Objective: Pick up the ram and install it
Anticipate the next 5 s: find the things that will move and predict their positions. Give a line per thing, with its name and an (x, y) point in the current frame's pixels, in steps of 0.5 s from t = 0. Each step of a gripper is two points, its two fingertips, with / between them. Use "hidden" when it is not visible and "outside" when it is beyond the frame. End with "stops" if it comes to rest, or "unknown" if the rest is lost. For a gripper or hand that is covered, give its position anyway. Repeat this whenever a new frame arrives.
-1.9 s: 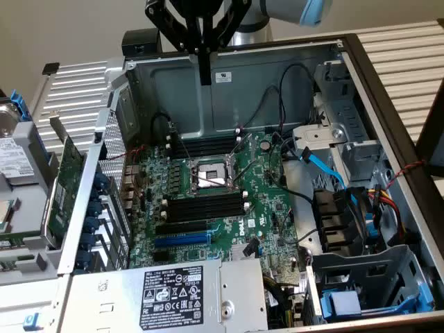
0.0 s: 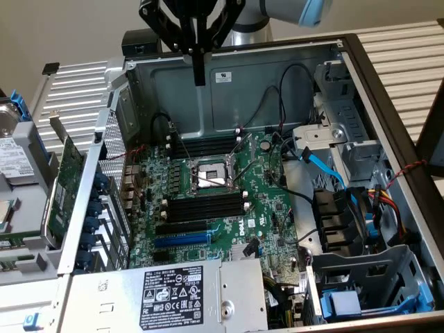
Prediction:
black robot gripper: (198, 85)/(203, 85) (181, 87)/(187, 87) (165, 89)/(170, 89) (148, 91)/(154, 91) (132, 94)/(137, 93) (115, 96)/(120, 95) (98, 98)/(104, 97) (81, 100)/(87, 100) (64, 103)/(70, 102) (47, 106)/(53, 105) (29, 110)/(35, 109)

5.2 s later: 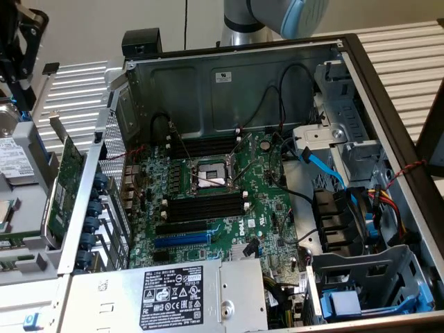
black robot gripper: (22, 111)/(28, 110) (8, 113)/(12, 112) (0, 114)/(3, 114) outside outside outside outside outside outside outside outside

